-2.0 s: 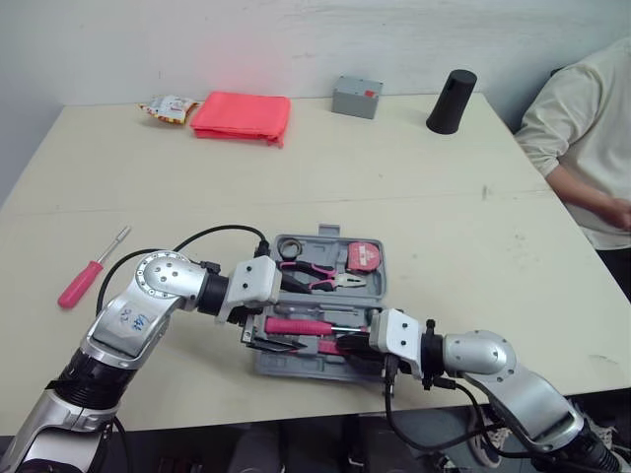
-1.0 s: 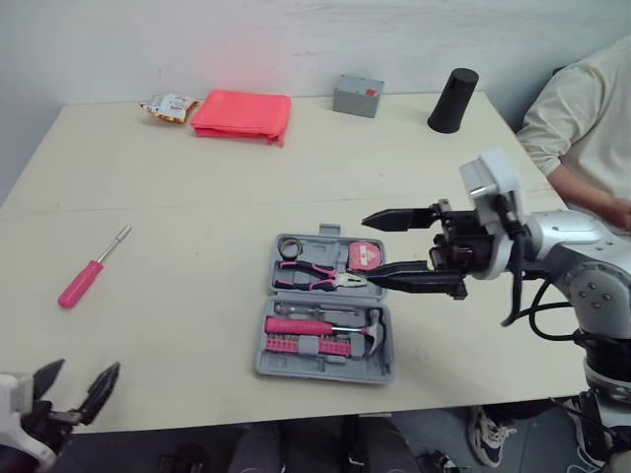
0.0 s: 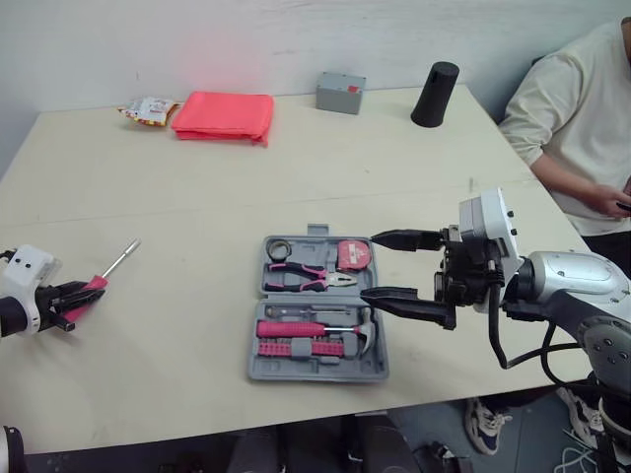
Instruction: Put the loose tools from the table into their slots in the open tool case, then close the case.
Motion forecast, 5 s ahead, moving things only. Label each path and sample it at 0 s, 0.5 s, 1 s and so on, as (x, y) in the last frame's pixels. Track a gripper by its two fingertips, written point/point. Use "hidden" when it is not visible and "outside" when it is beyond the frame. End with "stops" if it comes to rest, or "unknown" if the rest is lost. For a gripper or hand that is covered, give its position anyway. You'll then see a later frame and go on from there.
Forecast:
pink-handled screwdriver: (96, 285) (235, 289) (308, 364) (317, 364) (329, 343) (329, 343) (329, 344) (325, 346) (323, 346) (333, 359) (335, 363)
gray plastic tool case: (318, 309) (324, 310) (325, 309) (332, 309) (340, 293) (340, 293) (339, 294) (336, 297) (336, 296) (340, 305) (341, 308)
left gripper: (93, 283)/(106, 291) (231, 283)/(235, 300) (291, 360)/(295, 372) (301, 360)/(306, 372) (325, 323)/(326, 377) (326, 338)/(324, 344) (325, 340)/(323, 346) (313, 329)/(311, 334) (279, 277)/(278, 282) (289, 288)/(287, 292) (274, 274)/(284, 284)
right gripper: (370, 238)/(359, 296) (377, 273)/(367, 333) (384, 318)/(376, 380) (382, 312)/(371, 371) (382, 311)/(370, 367) (386, 317)/(372, 373) (392, 315)/(377, 368) (406, 317)/(391, 359) (428, 305)/(426, 309) (405, 301)/(405, 304) (423, 279)/(407, 287)

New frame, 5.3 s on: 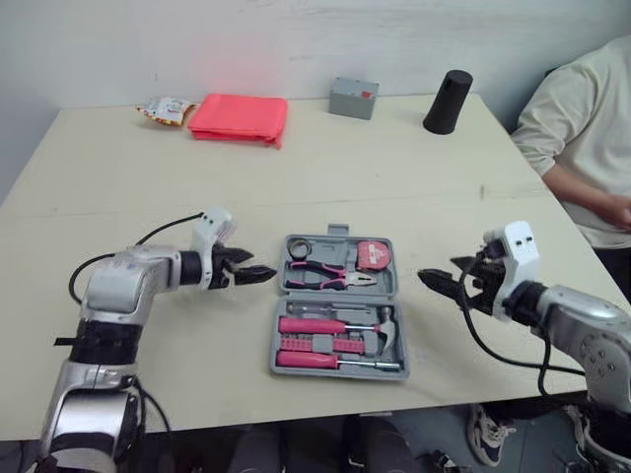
pink-handled screwdriver: (333, 362) (333, 362) (334, 360) (343, 344) (343, 333) (344, 322) hidden hidden hidden hidden hidden
gray plastic tool case: (339, 307) (339, 307) (340, 304) (348, 288) (351, 289) (353, 289) (358, 294) (361, 298) (372, 306) stops
left gripper: (254, 255)/(277, 272) (274, 261)/(284, 271) (289, 263)/(289, 267) (292, 250)/(292, 253) (286, 254)/(289, 261) (281, 257)/(285, 268) (238, 262)/(249, 282) (273, 255)/(278, 267) (323, 274)/(322, 278) (338, 292)/(337, 296) (354, 293)/(353, 298)
right gripper: (451, 259)/(417, 273) (414, 265)/(399, 274) (388, 267)/(388, 272) (400, 254)/(400, 261) (411, 260)/(407, 272) (422, 265)/(414, 282) (424, 313)/(409, 345) (412, 341)/(403, 360) (418, 328)/(416, 331) (421, 322)/(419, 326) (410, 327)/(408, 331)

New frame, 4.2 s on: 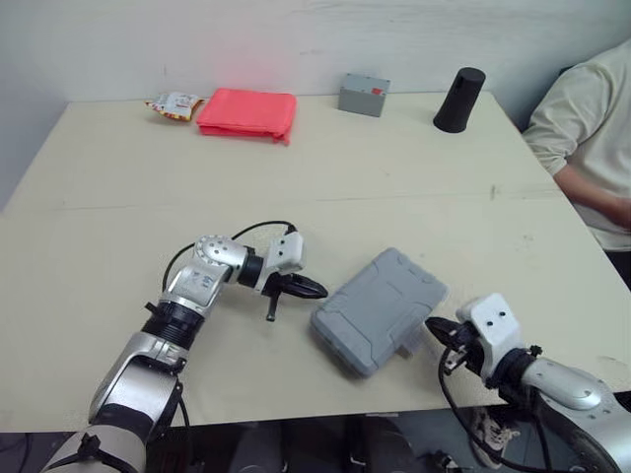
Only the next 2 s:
gray plastic tool case: (379, 311) (374, 310) (369, 309) (364, 307) (355, 300)
left gripper: (328, 292)/(327, 296) (344, 293)/(343, 297) (360, 294)/(359, 298) (372, 293)/(371, 298) (369, 289)/(367, 294)
right gripper: (427, 319)/(425, 323) (416, 324)/(414, 328) (406, 329)/(404, 333) (395, 331)/(393, 335) (385, 321)/(383, 326)

